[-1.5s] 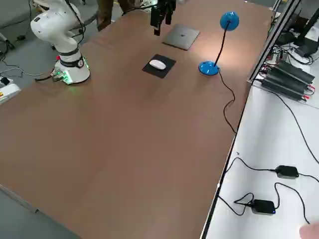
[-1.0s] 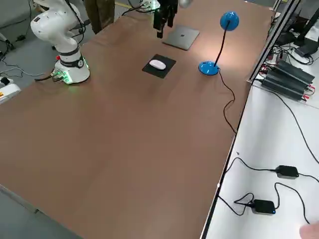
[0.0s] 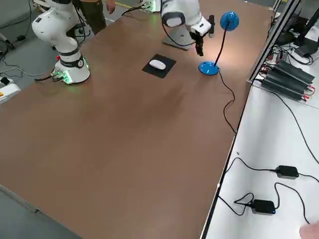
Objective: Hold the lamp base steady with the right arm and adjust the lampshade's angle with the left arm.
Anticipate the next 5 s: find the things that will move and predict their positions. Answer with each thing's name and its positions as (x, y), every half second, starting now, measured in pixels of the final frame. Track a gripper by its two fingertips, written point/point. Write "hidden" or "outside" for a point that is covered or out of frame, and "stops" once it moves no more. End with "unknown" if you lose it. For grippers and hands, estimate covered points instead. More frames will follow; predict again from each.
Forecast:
robot's left gripper: outside outside outside outside outside outside (225, 5)/(240, 6) (223, 9)/(238, 10) (224, 10)/(239, 11) (227, 11)/(241, 12) (228, 13)/(242, 14)
robot's right gripper: (201, 55)/(202, 44) (211, 62)/(209, 51) (215, 65)/(213, 56) (217, 67)/(215, 60) (217, 67)/(215, 61) (217, 67)/(216, 63) stops

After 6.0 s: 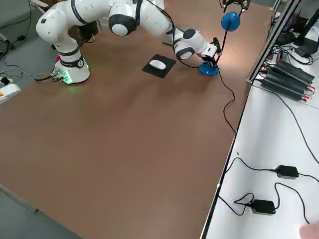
robot's left gripper: (225, 12)/(239, 15) (225, 12)/(239, 15) (228, 14)/(242, 16) (226, 18)/(240, 20) (225, 19)/(237, 22) (226, 21)/(235, 23) (226, 22)/(234, 24) (226, 22)/(234, 24) (226, 22)/(233, 24) stops

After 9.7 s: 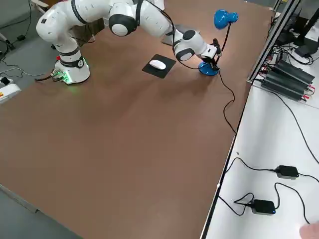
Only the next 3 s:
robot's right gripper: (217, 69)/(216, 65) (218, 70)/(216, 64) (218, 69)/(216, 62) (220, 67)/(217, 57) (217, 66)/(214, 56) (210, 54)/(209, 44) (184, 41)/(190, 31)

